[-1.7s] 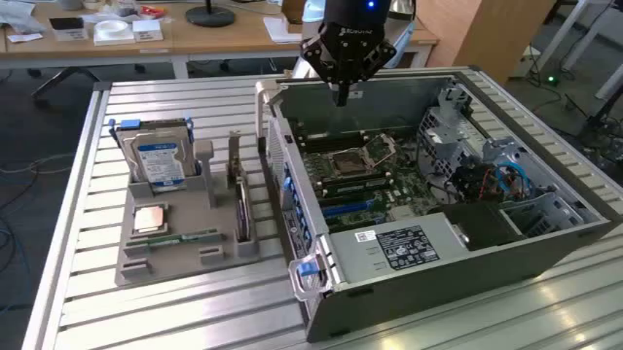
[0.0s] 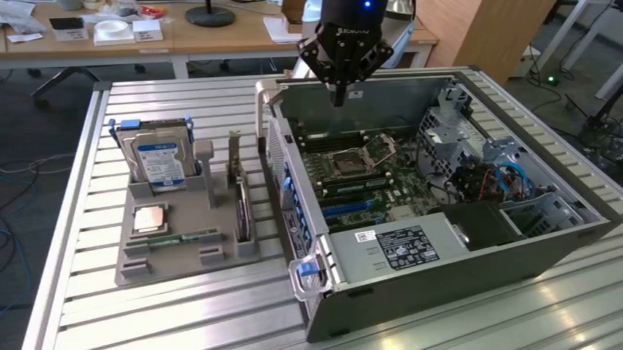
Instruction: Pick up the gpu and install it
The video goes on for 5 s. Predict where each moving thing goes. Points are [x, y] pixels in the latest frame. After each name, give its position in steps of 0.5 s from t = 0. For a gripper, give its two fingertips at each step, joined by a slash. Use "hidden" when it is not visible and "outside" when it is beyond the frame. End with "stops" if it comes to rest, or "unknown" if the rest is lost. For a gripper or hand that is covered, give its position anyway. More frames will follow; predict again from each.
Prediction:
black two-finger gripper: [336, 105]/[341, 105] [331, 106]/[336, 106] [325, 107]/[330, 107] [317, 107]/[322, 107] [311, 108]/[316, 108] [305, 109]/[310, 109] [298, 110]/[303, 110] [292, 110]/[297, 110] [284, 111]/[290, 111] [275, 112]/[281, 112] [266, 112]/[272, 112]

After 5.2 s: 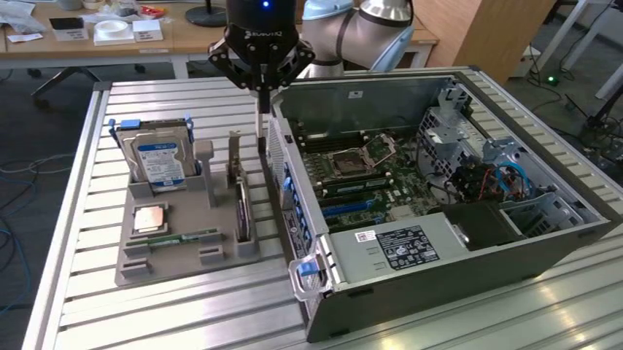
black two-finger gripper: [262, 113]/[268, 113] [253, 114]/[259, 114] [246, 115]/[252, 115] [239, 115]/[245, 115] [234, 116]/[240, 116] [234, 117]/[239, 117] [234, 118]/[240, 118] [234, 120]/[240, 120] [235, 124]/[241, 124] [236, 128]/[241, 128] [235, 131]/[240, 131]

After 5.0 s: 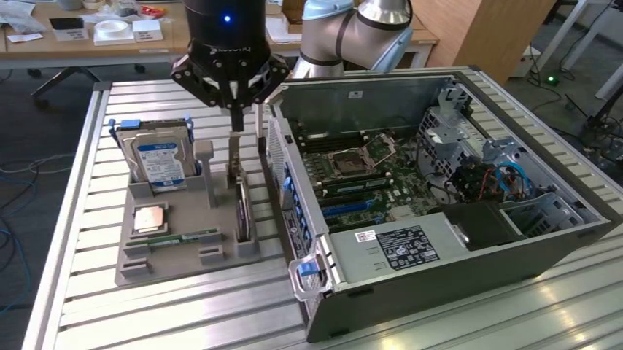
black two-finger gripper: [235, 131]/[240, 131] [232, 133]/[238, 133] [229, 134]/[236, 134] [229, 134]/[236, 134] [229, 134]/[236, 134] [229, 134]/[236, 134] [229, 134]/[236, 134] [228, 134]/[237, 134] [222, 135]/[242, 134] [218, 136]/[246, 134] [219, 139]/[246, 137]

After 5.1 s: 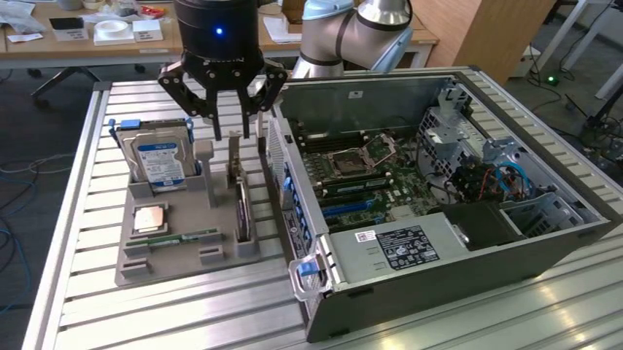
black two-finger gripper: [219, 140]/[246, 138] [220, 145]/[247, 143] [220, 149]/[247, 148] [221, 154]/[247, 152] [222, 158]/[247, 156] [222, 163]/[248, 160] [222, 167]/[248, 165] stops

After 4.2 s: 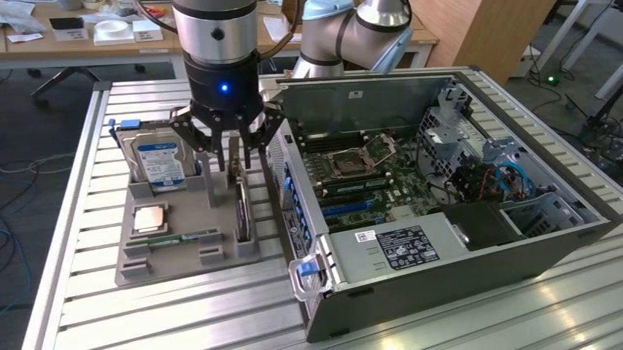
black two-finger gripper: [223, 170]/[248, 168] [223, 171]/[248, 169] [223, 172]/[248, 170] [223, 173]/[248, 171] [223, 174]/[248, 172] [223, 175]/[248, 173] [224, 177]/[248, 174] [224, 178]/[248, 176] [224, 180]/[248, 177] [225, 184]/[248, 181] [225, 188]/[249, 185]

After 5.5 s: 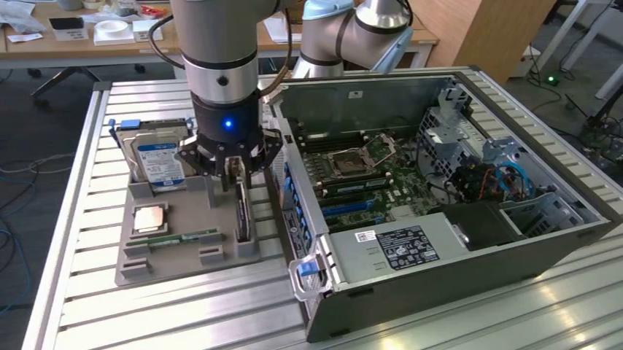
black two-finger gripper: [226, 191]/[249, 188] [227, 193]/[250, 190] [228, 195]/[251, 192] [229, 197]/[251, 194] [230, 199]/[252, 196] [230, 200]/[252, 197] stops

